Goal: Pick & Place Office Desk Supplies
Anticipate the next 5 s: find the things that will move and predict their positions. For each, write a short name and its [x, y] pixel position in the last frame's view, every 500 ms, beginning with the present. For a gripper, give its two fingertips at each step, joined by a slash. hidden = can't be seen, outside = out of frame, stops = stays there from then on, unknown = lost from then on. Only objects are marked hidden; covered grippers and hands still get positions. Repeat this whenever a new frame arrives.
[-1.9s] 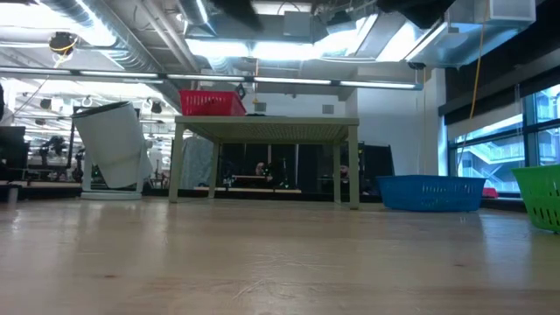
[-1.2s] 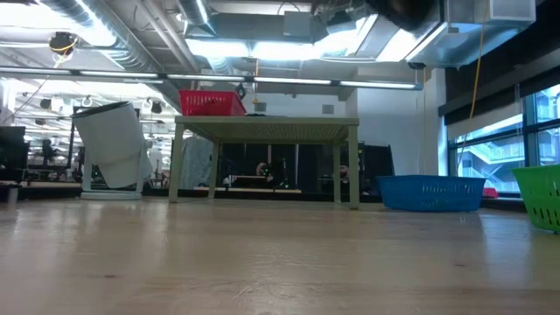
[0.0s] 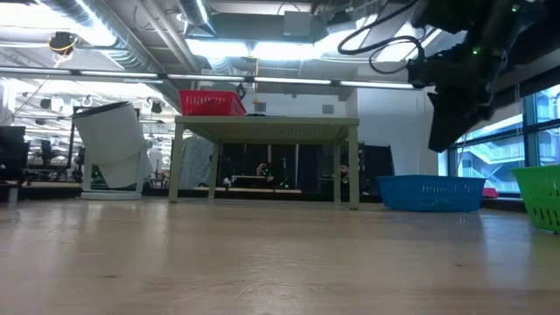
blue plastic basket: [431, 192] [431, 193] [432, 193] [435, 193] [435, 180] [389, 153] [299, 137] [268, 157] [265, 190] stops
robot's left gripper: outside outside outside outside outside outside outside outside outside outside [251, 122]/[247, 121]
robot's right gripper: [431, 149]/[436, 151] [405, 154]/[416, 157] [396, 184]/[411, 182] [415, 197]/[418, 196] [444, 188]/[445, 188] [416, 128]/[415, 128] [307, 144]/[306, 144] [278, 154]/[278, 154] [279, 149]/[282, 154] [375, 86]/[366, 97] [459, 43]/[438, 55]

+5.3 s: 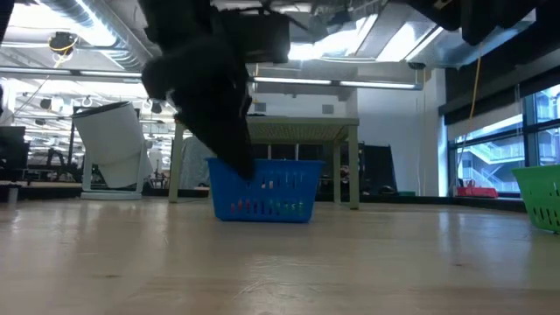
blue plastic basket: [265, 190] [265, 190] [278, 151] [298, 93] [296, 93] [295, 94] [278, 97] [276, 98] [270, 99] [267, 102] [267, 105]
robot's left gripper: [255, 168]/[253, 174] [248, 195]/[245, 199] [243, 182]/[243, 182] [293, 47]/[293, 47] [302, 58]/[302, 58] [285, 91]/[285, 91] [267, 95]/[267, 95] [265, 97]/[265, 97] [261, 98]/[261, 98] stops
robot's right gripper: [498, 27]/[470, 43] [492, 27]/[465, 41] [514, 28]/[484, 43] outside outside outside outside stops

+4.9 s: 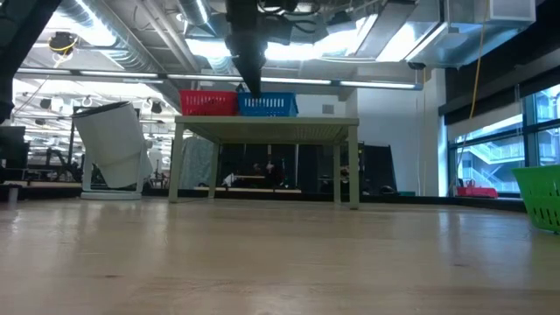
green plastic basket: [544, 198] [544, 198] [544, 198] [544, 198] [549, 197] [552, 197] [550, 198] [539, 185] [405, 169] [354, 187] [350, 192]
robot's left gripper: [258, 98]/[257, 98] [261, 86]/[259, 87] [260, 67]/[259, 68] [262, 22]/[259, 14] outside outside outside outside outside outside outside
robot's right gripper: outside outside outside outside [534, 171]/outside [528, 176]/[554, 180] [551, 203]/outside outside [382, 147]/[382, 147] [326, 173]/[327, 174] [358, 140]/[358, 148]

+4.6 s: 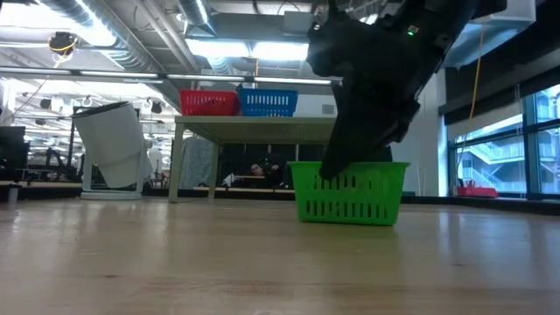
robot's left gripper: outside outside outside outside [280, 4]/outside [300, 33]/[298, 30] [300, 83]/[292, 80] [351, 76]/[349, 75] [371, 98]/[373, 97] [364, 151]/[365, 160] [373, 163]/[377, 167]
robot's right gripper: [325, 174]/[329, 176] [377, 114]/[371, 124] [465, 79]/[449, 88] [487, 77]/[467, 90] [495, 64]/[472, 78] [477, 77]/[460, 90] [455, 86]/[447, 98] [461, 84]/[450, 96] [470, 83]/[457, 96] stops

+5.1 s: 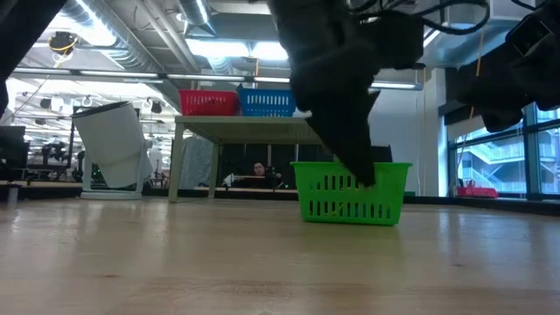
green plastic basket: [351, 192] [351, 192] [372, 161] [401, 47] [359, 67] [329, 95] [327, 97] [329, 101] stops
robot's left gripper: [366, 175]/[369, 181] [361, 189]/[362, 192] [382, 159]/[382, 159] [416, 35]/[416, 35] [374, 52]/[374, 52] [341, 88]/[342, 88] [338, 91]/[338, 91] [340, 100]/[340, 100] [337, 101]/[339, 101] [335, 89]/[337, 92] [349, 58]/[349, 62]

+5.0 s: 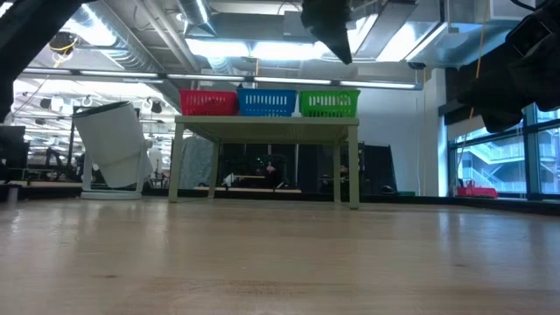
robot's left gripper: [349, 58]/[349, 62] [369, 36]/[373, 33] outside outside outside outside [165, 14]/outside [128, 44]/[105, 42] [107, 47]/[87, 50] [155, 84]/[155, 83] [155, 85]/[155, 85]
robot's right gripper: [471, 85]/[457, 97] [471, 85]/[457, 97] [471, 85]/[457, 97] [471, 85]/[457, 97] [471, 86]/[457, 98] [473, 85]/[458, 98] [473, 85]/[458, 98] [473, 85]/[458, 98] [473, 86]/[458, 98] [473, 85]/[458, 98] [548, 64]/[511, 84]

